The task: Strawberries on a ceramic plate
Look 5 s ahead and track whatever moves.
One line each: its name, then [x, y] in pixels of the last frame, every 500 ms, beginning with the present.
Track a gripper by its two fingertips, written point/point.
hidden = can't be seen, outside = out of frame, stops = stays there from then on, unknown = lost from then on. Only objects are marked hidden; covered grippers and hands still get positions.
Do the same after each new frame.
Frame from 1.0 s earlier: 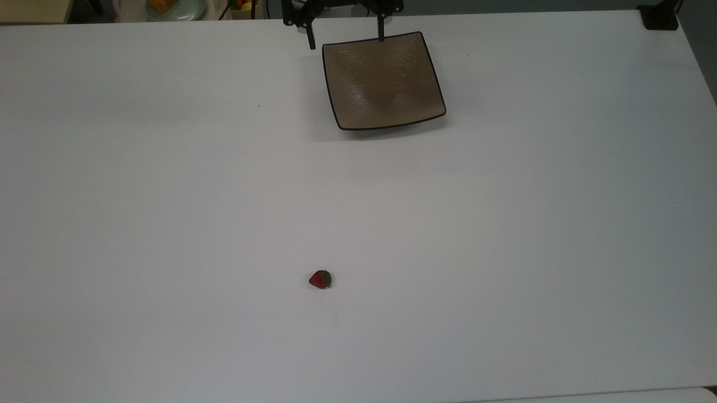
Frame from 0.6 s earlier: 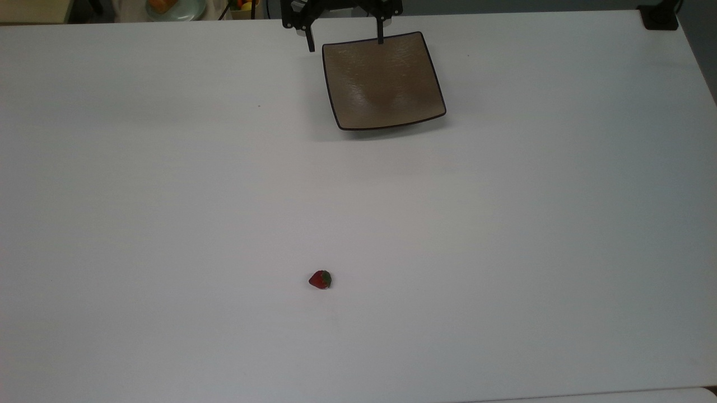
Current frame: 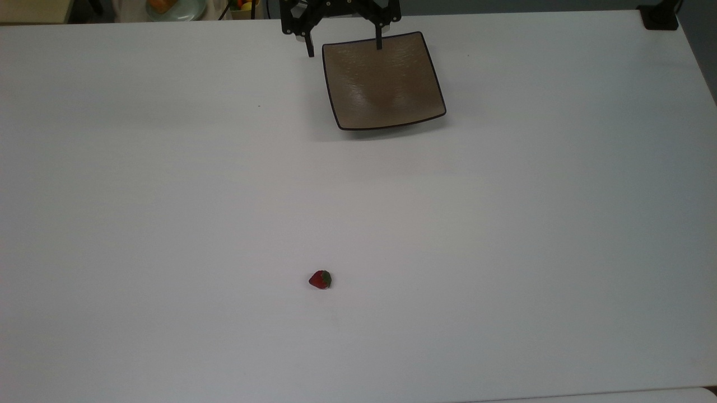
red strawberry: [320, 280] [320, 280] [320, 280] [320, 280] [320, 280] [320, 280] [320, 280] [320, 280] [320, 280] [319, 277] [314, 223]
black two-finger gripper: [310, 56]/[379, 48] [311, 78]/[379, 69] [302, 107]/[372, 96] [285, 145]/[355, 136] [280, 204]/[346, 198] [286, 254]/[347, 248] [290, 275]/[349, 269] [298, 287]/[344, 283] [309, 292]/[333, 290] [307, 290]/[332, 287] [301, 237]/[328, 234]

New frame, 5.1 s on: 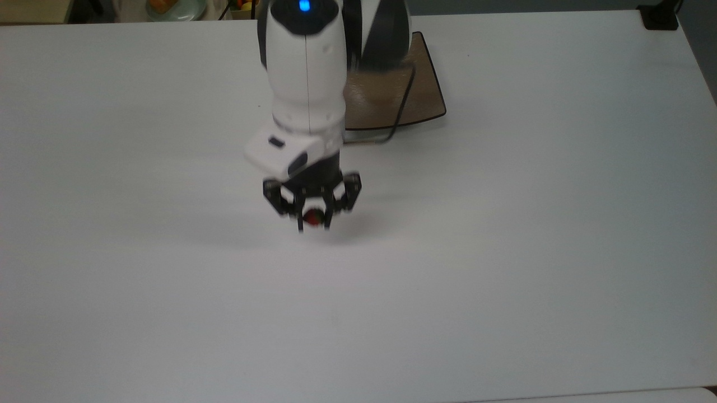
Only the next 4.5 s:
red strawberry: [314, 217] [324, 106] [338, 65] hidden hidden hidden hidden [370, 87] stops
black two-finger gripper: [300, 231]/[327, 228] [311, 121]/[338, 118] [342, 68]/[367, 63] [364, 65]/[388, 60] [368, 83]/[392, 78] [365, 94]/[395, 88] [355, 89]/[406, 77] [348, 62]/[406, 50] outside [316, 37]/[385, 27]

